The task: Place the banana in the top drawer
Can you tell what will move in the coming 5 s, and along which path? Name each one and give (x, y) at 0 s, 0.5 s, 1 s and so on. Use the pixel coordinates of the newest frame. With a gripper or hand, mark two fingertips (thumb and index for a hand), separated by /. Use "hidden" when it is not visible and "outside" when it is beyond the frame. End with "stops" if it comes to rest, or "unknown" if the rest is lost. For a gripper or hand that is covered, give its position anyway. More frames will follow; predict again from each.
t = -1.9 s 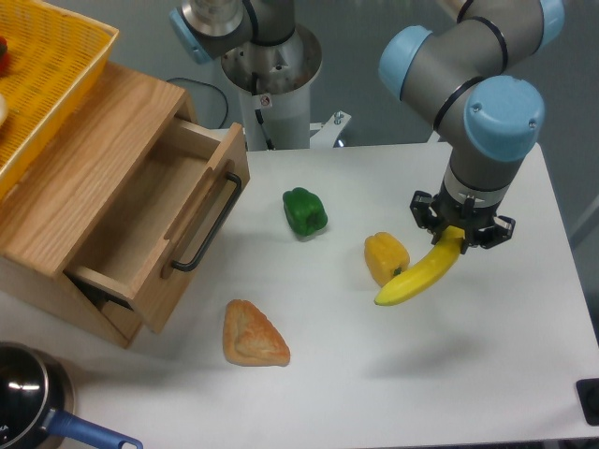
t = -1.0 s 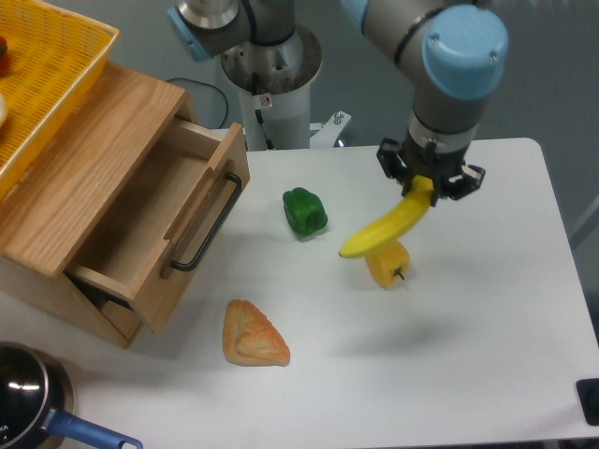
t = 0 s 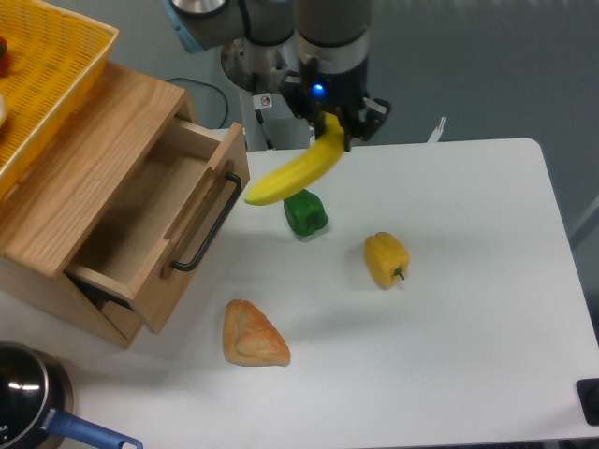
yellow banana: (302, 169) (251, 172) (208, 176) (179, 178) (170, 179) (167, 181) (165, 180) (164, 180) (162, 179) (163, 183) (164, 188)
wooden drawer with black handle: (159, 221) (159, 221) (159, 221) (159, 221) (160, 221) (163, 224) (168, 225) (167, 224) (167, 224) (169, 225) (172, 226)
gripper: (338, 143)/(329, 140) (287, 145)/(279, 142) (248, 156)/(240, 153) (216, 157)/(208, 154) (209, 161)/(201, 158) (207, 165)/(199, 162) (204, 161)/(196, 157) (199, 155)/(191, 152) (200, 159)/(192, 156) (202, 163)/(194, 160) (203, 169)/(195, 165)

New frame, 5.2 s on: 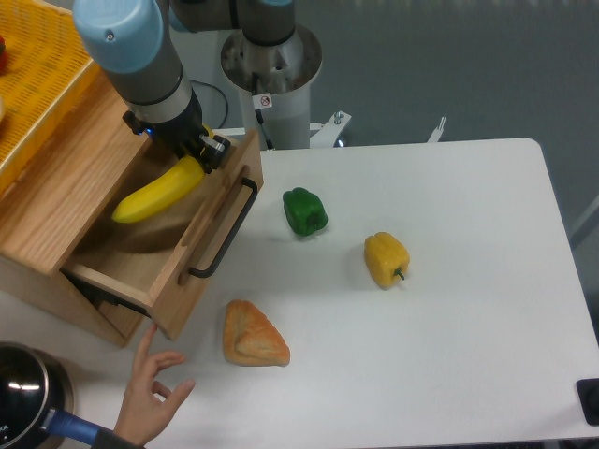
yellow banana: (165, 190) (164, 191) (166, 195) (167, 197) (166, 209) (164, 223) (159, 223) stops
human hand: (193, 382)/(154, 326) (182, 412)/(161, 372) outside outside outside outside outside outside outside outside outside
gripper: (203, 171)/(195, 168) (202, 171)/(194, 167) (205, 175)/(193, 170) (207, 179)/(192, 172) (212, 180)/(186, 169) (213, 180)/(184, 167) (211, 170)/(180, 157) (232, 156)/(199, 144) (331, 155)/(291, 143) (424, 174)/(370, 161) (486, 206)/(425, 196)

